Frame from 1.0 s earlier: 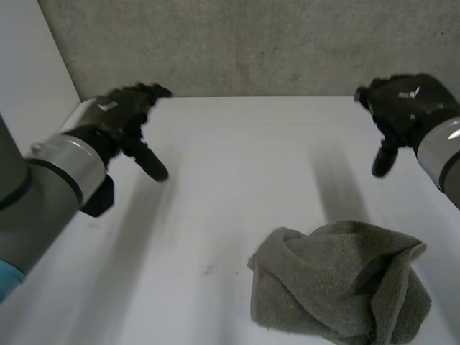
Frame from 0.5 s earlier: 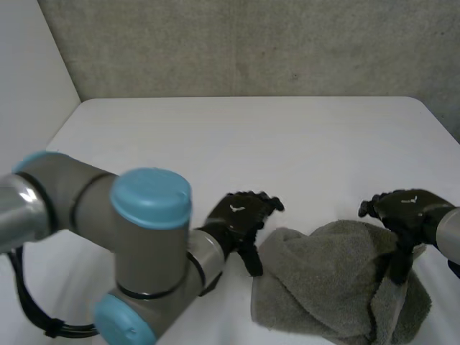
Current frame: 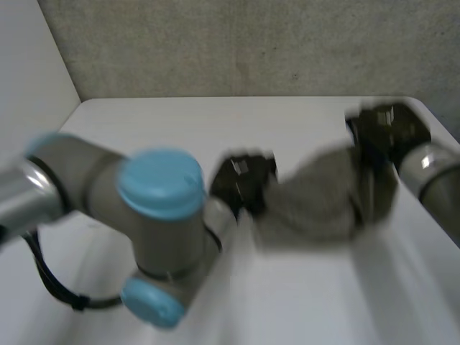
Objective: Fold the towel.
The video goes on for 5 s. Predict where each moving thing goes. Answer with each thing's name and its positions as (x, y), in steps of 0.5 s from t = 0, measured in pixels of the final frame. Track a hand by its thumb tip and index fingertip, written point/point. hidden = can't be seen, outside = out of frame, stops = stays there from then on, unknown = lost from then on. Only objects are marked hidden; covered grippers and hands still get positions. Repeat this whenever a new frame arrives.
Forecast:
gray towel: (328, 200) (249, 149) (249, 236) (241, 239) (241, 239) (245, 188) (249, 136) (231, 164) (216, 193) (208, 204) (202, 210)
left hand: (259, 211)/(274, 183) (199, 176)/(207, 145) (190, 272)/(199, 230) (208, 208)/(228, 139) (241, 215)/(264, 167) (202, 149)/(217, 115) (162, 83)/(170, 62) (147, 157)/(155, 135) (121, 235)/(130, 193) (131, 242)/(142, 203) (150, 232)/(163, 200)
right hand: (371, 165)/(354, 140) (297, 153)/(278, 115) (303, 241)/(278, 205) (357, 211)/(351, 143) (356, 257)/(350, 193) (353, 173)/(346, 130) (350, 89)/(342, 67) (310, 127)/(298, 92) (310, 212)/(293, 159) (309, 236)/(291, 179) (308, 244)/(290, 188)

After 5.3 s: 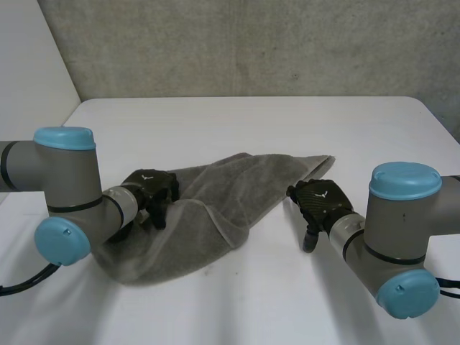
gray towel: (198, 214) (198, 214) (198, 213) (183, 204) (168, 194) (157, 181) (147, 171) (173, 160) (230, 137) (243, 188) (219, 73)
left hand: (161, 226)/(176, 198) (165, 228)/(182, 198) (159, 201)/(170, 185) (147, 174)/(158, 156) (134, 147)/(146, 127) (119, 114)/(131, 94) (103, 91)/(116, 69) (82, 98)/(90, 74) (79, 79)/(83, 55) (124, 142)/(130, 122) (95, 56)/(96, 30)
right hand: (308, 249)/(289, 193) (308, 250)/(288, 194) (307, 250)/(288, 194) (286, 233)/(270, 182) (266, 215)/(252, 170) (253, 216)/(238, 167) (244, 211)/(232, 164) (306, 134)/(298, 108) (365, 74)/(350, 51) (341, 141)/(322, 119) (339, 80)/(319, 46)

